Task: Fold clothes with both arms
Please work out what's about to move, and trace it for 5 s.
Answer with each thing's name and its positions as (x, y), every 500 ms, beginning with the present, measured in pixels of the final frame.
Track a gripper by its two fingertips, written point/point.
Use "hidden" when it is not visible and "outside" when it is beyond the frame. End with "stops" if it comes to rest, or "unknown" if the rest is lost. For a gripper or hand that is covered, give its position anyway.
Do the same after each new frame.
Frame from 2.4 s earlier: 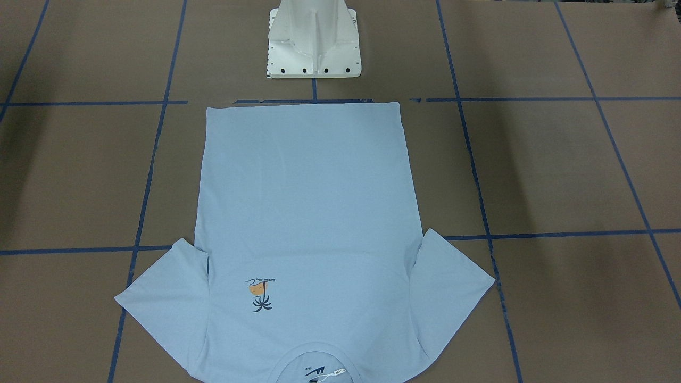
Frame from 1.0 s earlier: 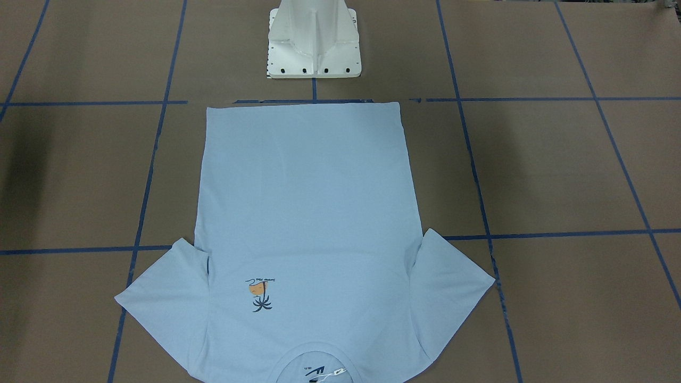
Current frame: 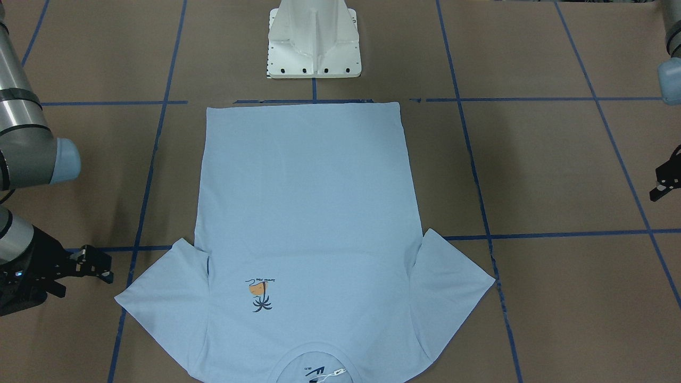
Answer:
robot's right gripper: (111, 279)/(66, 292) (139, 287)/(97, 299) (141, 289)/(100, 299) (135, 293)/(108, 300) (123, 299)/(121, 300) (132, 300)/(132, 300) (196, 289)/(195, 289) (261, 325)/(261, 325) (286, 327)/(268, 332) (286, 318)/(240, 329) (254, 288)/(209, 296)

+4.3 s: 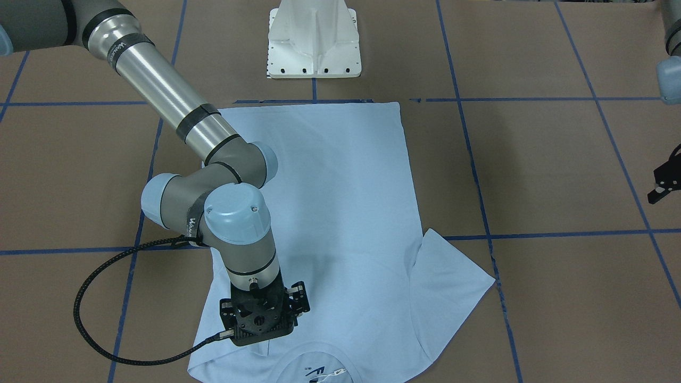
robot's left gripper: outside/(651, 202) outside/(650, 202) outside/(649, 201) outside/(649, 202) outside/(646, 200) outside/(644, 199) outside/(644, 198) outside/(644, 198) outside/(643, 196) outside/(635, 196) (602, 227)/(557, 217)
robot's right gripper: (291, 323)/(251, 332) (262, 299)/(217, 308) (242, 266)/(198, 274) (242, 251)/(201, 259) (231, 248)/(190, 256) (227, 248)/(186, 255) (227, 248)/(186, 255) (216, 252)/(174, 259) (183, 263)/(138, 272) (173, 269)/(125, 280) (150, 247)/(97, 259)

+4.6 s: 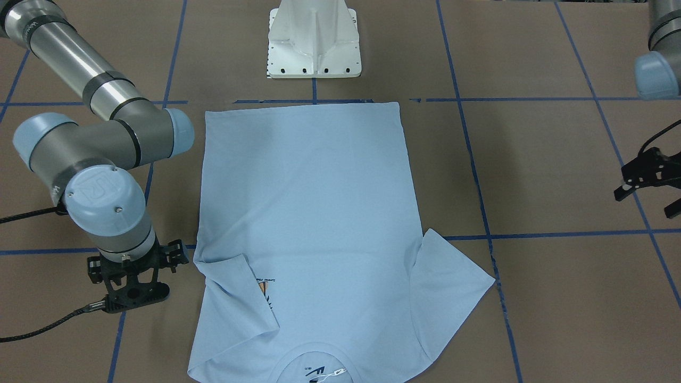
robot's left gripper: (667, 215)/(620, 199) (580, 233)/(536, 224) (528, 272)/(488, 269) (513, 291)/(474, 288) (503, 289)/(469, 286) (496, 289)/(472, 287) (484, 288)/(481, 287) (458, 281)/(458, 281) (358, 265)/(358, 265) (354, 279)/(353, 279) (365, 275)/(338, 278)
robot's right gripper: (171, 268)/(122, 279) (143, 236)/(89, 247) (125, 220)/(72, 230) (114, 217)/(61, 227) (113, 216)/(60, 226) (114, 216)/(61, 226) (113, 215)/(60, 226) (101, 218)/(46, 229) (98, 219)/(44, 229) (100, 219)/(46, 229) (101, 215)/(48, 224)

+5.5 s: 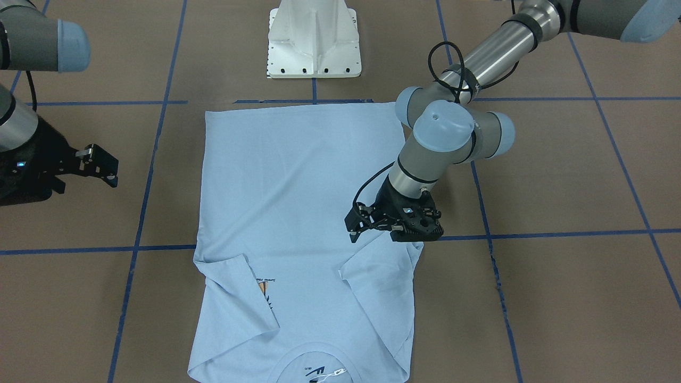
robot's left gripper: (390, 240)/(353, 240) (426, 193)/(389, 190) (437, 179)/(399, 175) (436, 179)/(399, 175) (435, 179)/(398, 174) (435, 179)/(397, 174) (435, 179)/(397, 174) (431, 175)/(394, 171) (417, 135)/(385, 136) (408, 109)/(378, 114) (402, 103)/(376, 109)
robot's right gripper: (115, 183)/(67, 189) (178, 143)/(138, 144) (212, 117)/(178, 118) (227, 114)/(193, 114) (227, 117)/(195, 117) (222, 119)/(200, 119) (214, 118)/(211, 118) (218, 113)/(217, 113) stops

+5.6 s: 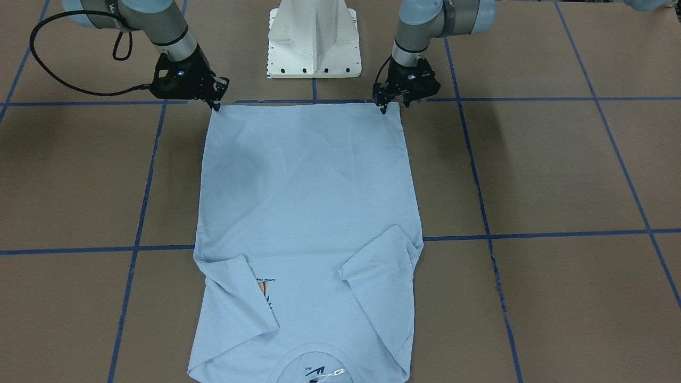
light blue T-shirt: (305, 254) (305, 254) (305, 254) (307, 247) (313, 213) (310, 193) (308, 173) (307, 171) (309, 185) (309, 197) (308, 204)
robot's left gripper: (406, 106)/(382, 113) (400, 109)/(387, 112) (393, 109)/(391, 110) (392, 98)/(392, 98) (387, 55)/(386, 55) (390, 24)/(389, 24) (391, 24)/(390, 24) (400, 48)/(400, 48) (411, 87)/(410, 87) (435, 152)/(434, 153) (433, 201)/(433, 201)
robot's right gripper: (217, 109)/(217, 109) (217, 110)/(216, 110) (217, 109)/(216, 109) (218, 101)/(217, 101) (211, 64)/(211, 64) (201, 22)/(200, 23) (203, 31)/(202, 31) (205, 70)/(204, 70) (201, 128)/(200, 128) (194, 179)/(193, 179) (198, 217)/(197, 217)

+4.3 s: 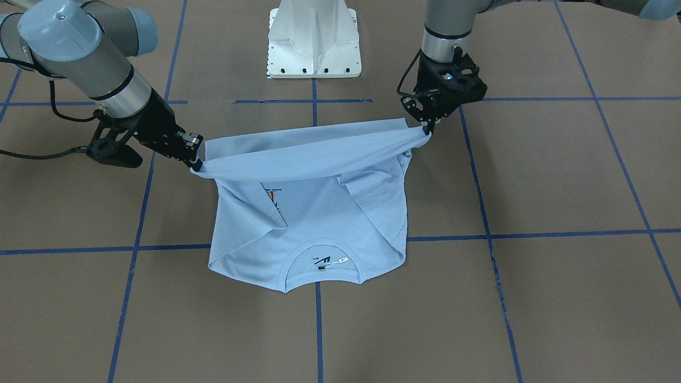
light blue T-shirt: (310, 195) (308, 202) (308, 206) (308, 209) (309, 210) (309, 210) (309, 210) (309, 210) (309, 210) (309, 210) (287, 184)
robot's left gripper: (427, 133)/(427, 133) (435, 189)/(434, 189) (437, 221)/(436, 222) (434, 230)/(433, 230) (430, 231)/(429, 231) (435, 229)/(422, 231) (447, 222)/(409, 229) stops
robot's right gripper: (199, 167)/(198, 167) (194, 206)/(193, 206) (200, 236)/(199, 236) (196, 246)/(195, 246) (200, 245)/(199, 245) (204, 249)/(188, 245) (213, 214)/(179, 208) (216, 164)/(183, 161) (221, 156)/(197, 154) (210, 155)/(209, 155) (199, 120)/(198, 120)

